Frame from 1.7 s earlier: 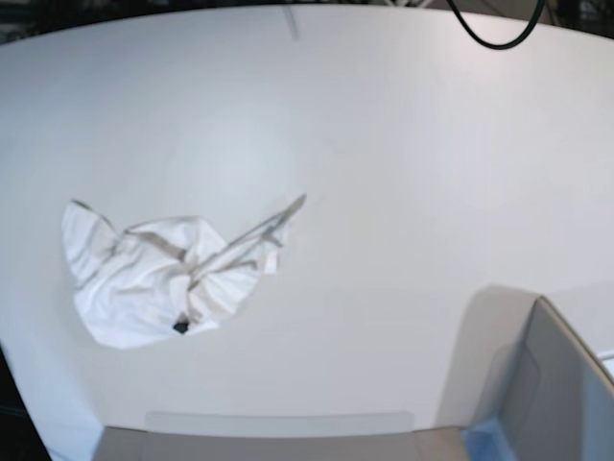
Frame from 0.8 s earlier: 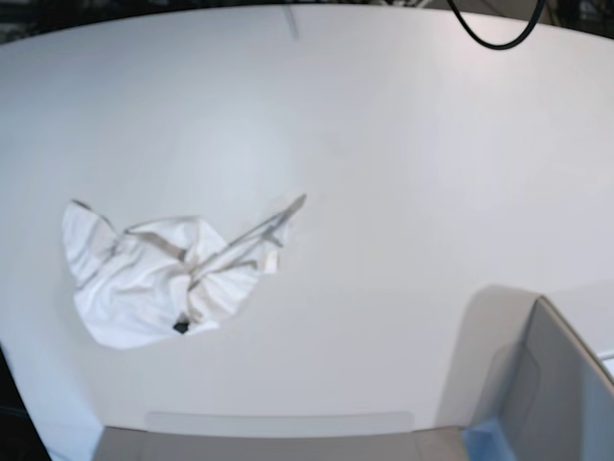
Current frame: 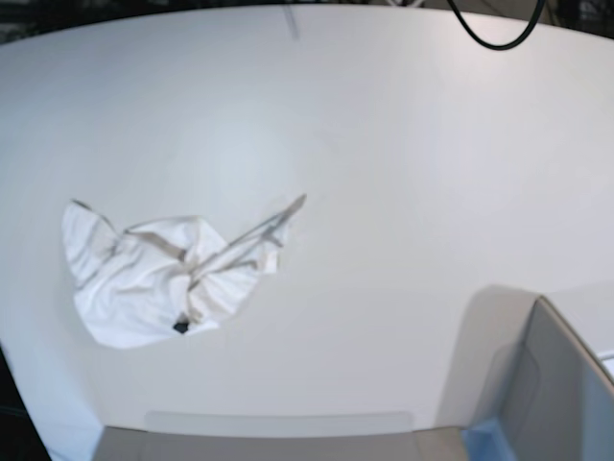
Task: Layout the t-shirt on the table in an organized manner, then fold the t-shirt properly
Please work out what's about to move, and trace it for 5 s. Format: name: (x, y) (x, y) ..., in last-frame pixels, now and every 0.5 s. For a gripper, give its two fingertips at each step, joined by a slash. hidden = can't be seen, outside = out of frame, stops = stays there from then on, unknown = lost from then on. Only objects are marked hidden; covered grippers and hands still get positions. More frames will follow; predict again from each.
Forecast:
robot's left gripper: outside outside outside outside outside outside (535, 10)/(534, 10) (538, 36)/(537, 36) (477, 54)/(476, 54) (449, 95)/(448, 95) (448, 128)/(447, 128)
robot's right gripper: outside outside outside outside outside outside (198, 15)/(197, 15) (197, 31)/(196, 31) (183, 62)/(183, 62) (180, 91)/(180, 91) (224, 101)/(211, 105)

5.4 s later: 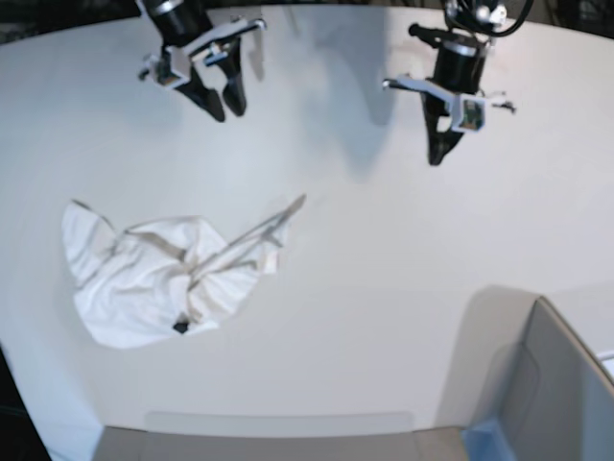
white t-shirt: (165, 277) (165, 277) (165, 277) (165, 277) (165, 277) (165, 277) (172, 276) (191, 273) (214, 267) (243, 255) (245, 253)
robot's left gripper: (414, 151)/(414, 151) (342, 174)/(322, 166) (320, 201)/(295, 193) (302, 214)/(277, 203) (289, 216)/(266, 204) (289, 231)/(267, 219) (267, 226)/(265, 225) (301, 268)/(299, 268) (380, 262)/(379, 262) (399, 229)/(397, 229) (398, 206)/(396, 205)
robot's right gripper: (231, 118)/(214, 122) (159, 144)/(143, 144) (129, 131)/(115, 130) (130, 131)/(116, 130) (134, 130)/(120, 129) (135, 127)/(121, 124) (134, 126)/(121, 124) (134, 127)/(120, 125) (132, 148)/(118, 146) (162, 172)/(146, 174) (192, 209)/(176, 211)

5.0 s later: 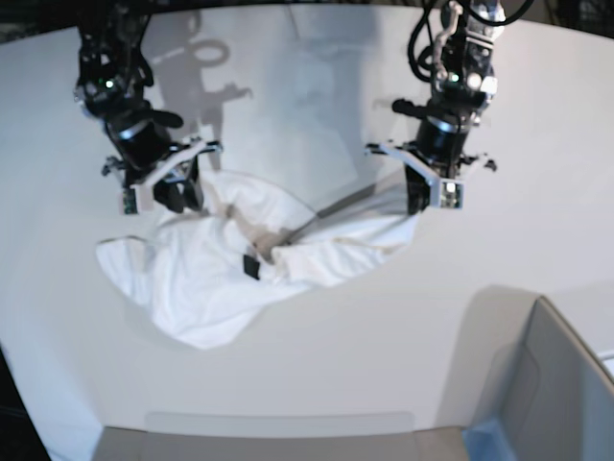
white t-shirt: (245, 253) (245, 252) (245, 250) (248, 249) (252, 246) (252, 246) (253, 248) (253, 250) (253, 252) (270, 253) (369, 253)
robot's left gripper: (398, 206)/(396, 205) (398, 205)/(396, 205) (397, 196)/(395, 196) (407, 196)/(406, 196) (405, 187)/(404, 187) (404, 188)/(403, 188) (404, 187)/(402, 187) (404, 187)/(402, 187) (404, 187)/(402, 187) (410, 188)/(409, 188) (553, 235)/(552, 236)
robot's right gripper: (192, 209)/(176, 211) (176, 212)/(152, 209) (153, 231)/(137, 220) (175, 237)/(161, 224) (191, 257)/(176, 245) (189, 233)/(176, 220) (192, 247)/(180, 233) (192, 270)/(180, 256) (180, 269)/(180, 268) (196, 296)/(195, 296) (277, 331)/(276, 332)

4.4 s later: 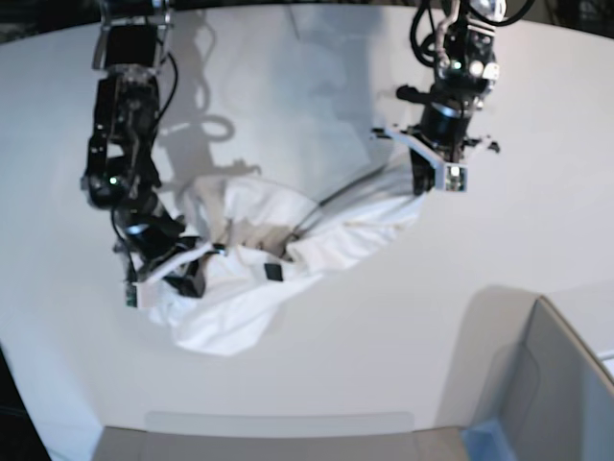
white t-shirt: (257, 253) (356, 253) (447, 252) (438, 233) (436, 228) (436, 228) (436, 228) (436, 228) (437, 226) (438, 226) (445, 225)
robot's left gripper: (404, 187)/(403, 187) (531, 230)/(530, 231) outside (527, 227)/(526, 227) (512, 188)/(511, 188) (505, 185)/(504, 185) (506, 190)/(505, 190) (506, 190)/(505, 190) (506, 190)/(505, 190) (500, 190)/(499, 190) (527, 211)/(526, 211)
robot's right gripper: (192, 293)/(191, 293) (260, 323)/(259, 323) (209, 431)/(208, 431) (188, 347)/(188, 347) (360, 250)/(340, 257) (401, 214)/(386, 210) (400, 216)/(385, 210) (410, 228)/(399, 226) (411, 237)/(410, 237) (427, 264)/(426, 265) (348, 323)/(347, 324)

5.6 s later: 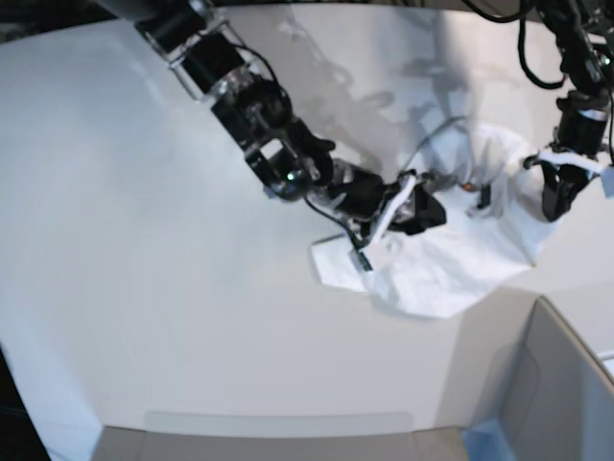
white t-shirt: (446, 225) (444, 226) (441, 230) (438, 235) (440, 240) (444, 238) (418, 241) (443, 231) (414, 221) (407, 214) (407, 213)
robot's left gripper: (536, 214)/(535, 214) (530, 207)/(529, 207) (530, 207)/(529, 207) (505, 204)/(504, 204) (462, 195)/(460, 195) (457, 183)/(456, 183) (521, 192)/(519, 192) outside (589, 171)/(588, 171) (547, 149)/(538, 151) (503, 166)/(498, 165)
robot's right gripper: (430, 228)/(413, 233) (429, 202)/(411, 197) (406, 223)/(389, 217) (412, 234)/(393, 232) (399, 246)/(397, 246) (425, 265)/(423, 266) (392, 290)/(390, 291) (355, 301)/(353, 301) (323, 279)/(321, 279) (329, 266)/(311, 267) (324, 267)/(306, 267)

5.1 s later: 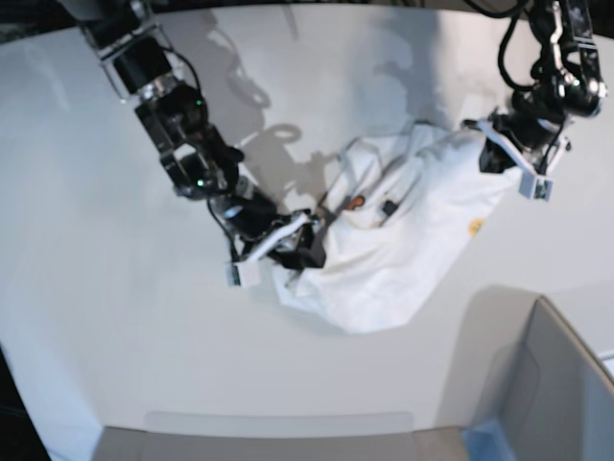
white t-shirt: (407, 213) (407, 213) (407, 213) (407, 213) (407, 213) (407, 213) (407, 213) (408, 216) (408, 221) (400, 228) (400, 228)
robot's left gripper: (480, 161)/(475, 159) (419, 148)/(414, 146) (433, 169)/(426, 166) (418, 157)/(401, 147) (425, 148)/(409, 136) (431, 152)/(414, 141) (443, 162)/(426, 152) (433, 157)/(431, 157) (453, 187)/(452, 187) (475, 212)/(473, 212) (475, 204)/(473, 203)
robot's right gripper: (315, 267)/(297, 267) (308, 261)/(290, 261) (298, 255)/(281, 255) (289, 255)/(271, 255) (290, 247)/(272, 248) (290, 242)/(272, 242) (290, 242)/(272, 243) (290, 242)/(272, 242) (290, 238)/(272, 238) (315, 235)/(296, 238) (398, 198)/(381, 200)

